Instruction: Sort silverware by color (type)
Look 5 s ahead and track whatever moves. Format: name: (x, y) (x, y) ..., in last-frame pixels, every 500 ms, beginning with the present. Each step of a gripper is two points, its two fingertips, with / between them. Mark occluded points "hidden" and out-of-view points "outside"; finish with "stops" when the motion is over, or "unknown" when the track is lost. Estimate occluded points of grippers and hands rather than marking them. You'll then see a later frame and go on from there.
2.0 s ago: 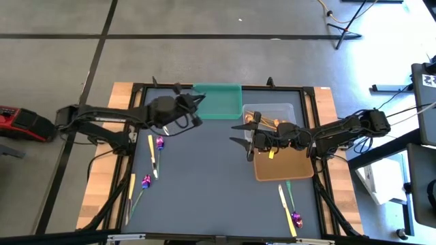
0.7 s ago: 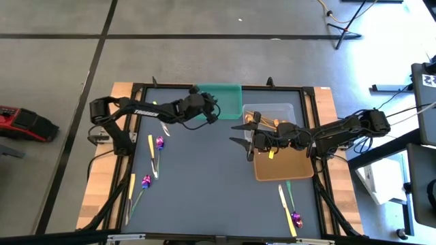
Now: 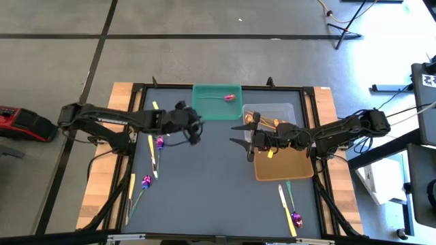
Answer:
iridescent spoon: (159, 155) (159, 155) (159, 155) (159, 155) (162, 156) (170, 154) (187, 152) (195, 134) (203, 116) (211, 97) (220, 105)
robot's left gripper: (202, 119)/(204, 123) (175, 150)/(177, 155) (155, 156)/(158, 159) (158, 156)/(161, 159) (161, 157)/(162, 158) (170, 156)/(171, 157) (189, 153)/(189, 154) (200, 125)/(200, 125) (215, 105)/(216, 105) (213, 95)/(214, 96) (210, 105)/(212, 110)
robot's right gripper: (230, 138)/(231, 129) (230, 145)/(230, 135) (230, 145)/(230, 135) (230, 144)/(230, 135) (230, 144)/(230, 135) (230, 144)/(230, 135) (230, 144)/(230, 135) (230, 146)/(230, 137) (231, 148)/(231, 139) (231, 145)/(231, 136) (231, 144)/(231, 135)

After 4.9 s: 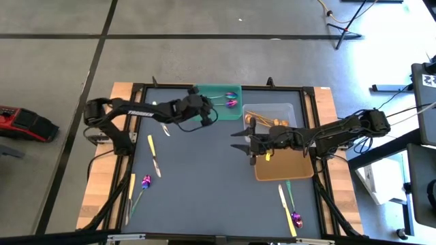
iridescent spoon: (141, 194) (141, 194) (141, 194) (141, 194) (141, 194) (141, 194) (144, 193) (156, 189) (175, 174) (195, 151) (205, 119)
robot's left gripper: (211, 100)/(213, 105) (200, 132)/(202, 136) (183, 157)/(185, 162) (168, 175)/(171, 178) (143, 191)/(148, 193) (141, 193)/(145, 196) (146, 193)/(147, 194) (161, 193)/(162, 193) (184, 172)/(184, 173) (203, 148)/(204, 149) (214, 116)/(214, 117)
robot's right gripper: (231, 145)/(231, 136) (230, 143)/(230, 134) (231, 149)/(230, 139) (231, 149)/(230, 139) (231, 149)/(230, 139) (231, 150)/(230, 140) (231, 150)/(230, 140) (231, 150)/(230, 140) (231, 150)/(230, 140) (230, 150)/(230, 140) (239, 139)/(240, 131)

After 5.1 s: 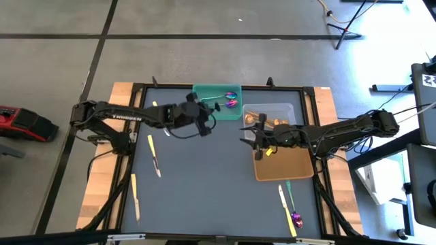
iridescent spoon: (206, 112) (207, 105) (213, 104) (221, 108) stops
robot's left gripper: (213, 109)/(213, 110) (215, 97)/(216, 98) (214, 96)/(216, 100) (187, 110)/(190, 114) (185, 130)/(187, 135) (182, 143)/(184, 148) (193, 175)/(194, 180) (207, 189)/(207, 194) (214, 182)/(214, 187) (212, 185)/(212, 191) (214, 180)/(215, 185)
robot's right gripper: (240, 138)/(241, 130) (240, 137)/(241, 129) (240, 137)/(240, 129) (238, 140)/(238, 131) (250, 166)/(249, 156) (254, 179)/(252, 168) (244, 194)/(242, 183) (263, 207)/(262, 196) (288, 195)/(292, 188) (290, 201)/(294, 195) (290, 201)/(293, 196)

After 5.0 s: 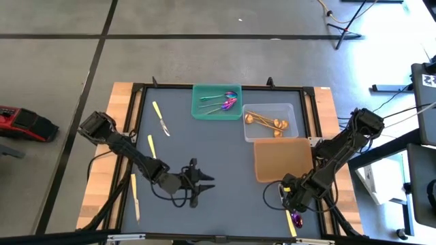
robot's left gripper: (214, 180)/(215, 185) (215, 181)/(215, 186) (215, 181)/(215, 187) (215, 181)/(215, 187) (215, 181)/(215, 186) (215, 181)/(215, 186) (215, 181)/(215, 186) (215, 181)/(215, 187) (217, 174)/(217, 180) (217, 168)/(217, 174) (203, 171)/(203, 177)
robot's right gripper: (290, 201)/(293, 196) (290, 198)/(291, 197) (290, 204)/(292, 201) (290, 202)/(293, 199) (289, 202)/(292, 198) (289, 203)/(293, 197) (290, 197)/(291, 196) (292, 198)/(292, 198) (281, 196)/(282, 196) (257, 183)/(257, 183) (231, 147)/(231, 147)

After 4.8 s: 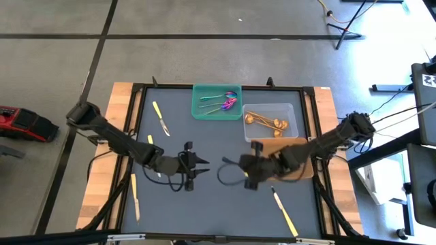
robot's left gripper: (209, 164)/(209, 170) (203, 168)/(203, 174) (203, 161)/(203, 167) (203, 161)/(204, 166) (201, 156)/(202, 161) (165, 138)/(169, 142) (154, 143)/(159, 145) (154, 144)/(158, 146) (152, 146)/(156, 148) (149, 148)/(153, 150) (160, 154)/(163, 157)
robot's right gripper: (240, 165)/(240, 165) (225, 120)/(225, 120) (216, 99)/(216, 99) (217, 102)/(218, 99) (226, 122)/(227, 115) (227, 152)/(226, 145) (226, 157)/(225, 150) stops

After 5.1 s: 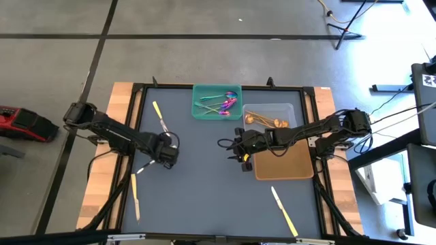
yellow-handled knife: (157, 159) (157, 159) (161, 159) (174, 159) (188, 164) (193, 165) (194, 163) (195, 160) (195, 159) (224, 143) (255, 155)
robot's left gripper: (160, 154)/(163, 157) (159, 154)/(163, 158) (162, 155)/(163, 156) (178, 152)/(179, 154) (195, 163)/(195, 165) (203, 161)/(203, 164) (205, 159)/(205, 162) (205, 155)/(206, 158) (205, 154)/(206, 157) (203, 155)/(203, 164) (203, 157)/(203, 165)
robot's right gripper: (228, 158)/(227, 151) (228, 158)/(227, 151) (228, 158)/(227, 151) (228, 158)/(227, 151) (227, 157)/(226, 150) (223, 160)/(221, 148) (211, 158)/(209, 146) (204, 161)/(202, 149) (202, 156)/(202, 153) (220, 143)/(220, 141) (262, 151)/(262, 148)

